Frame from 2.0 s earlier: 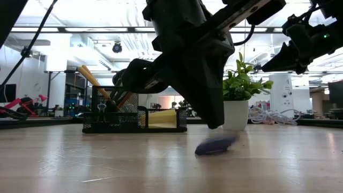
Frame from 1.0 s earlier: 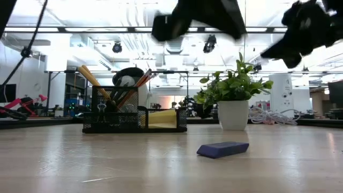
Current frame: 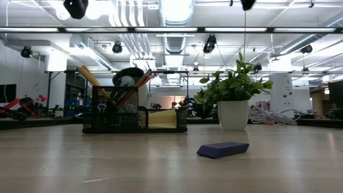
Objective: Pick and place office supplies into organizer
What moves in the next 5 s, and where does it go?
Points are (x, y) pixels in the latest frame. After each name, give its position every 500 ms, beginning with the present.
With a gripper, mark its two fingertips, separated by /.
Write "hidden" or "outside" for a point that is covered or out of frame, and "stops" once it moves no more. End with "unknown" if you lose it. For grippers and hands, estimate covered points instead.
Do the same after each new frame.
purple eraser: (223, 150) (223, 150) (223, 150) (223, 150) (223, 150) (223, 150) (224, 150) (226, 151) (208, 138) (158, 103) (122, 81)
robot's right gripper: outside outside (196, 3)/(181, 22) (221, 98)/(194, 104) (250, 148)/(209, 143) (241, 157)/(203, 147) (237, 159)/(216, 154) (233, 158)/(224, 156) (229, 153)/(221, 151) (168, 110)/(164, 109) (111, 75)/(111, 75)

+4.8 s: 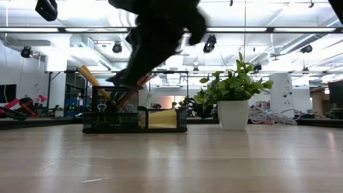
purple eraser: (124, 84) (119, 78) (115, 79) (115, 81) (115, 81) hidden hidden hidden hidden hidden hidden
robot's right gripper: (128, 84)/(127, 84) (107, 72)/(109, 71) (111, 79)/(112, 79) (112, 80)/(113, 80) (112, 81)/(114, 80) (111, 81)/(114, 80) (109, 56)/(113, 58) outside outside (272, 23)/(272, 23) (269, 41)/(269, 41)

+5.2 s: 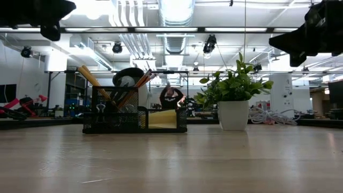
robot's left gripper: (75, 7)/(75, 7) (82, 23)/(82, 23) (85, 42)/(85, 42) stops

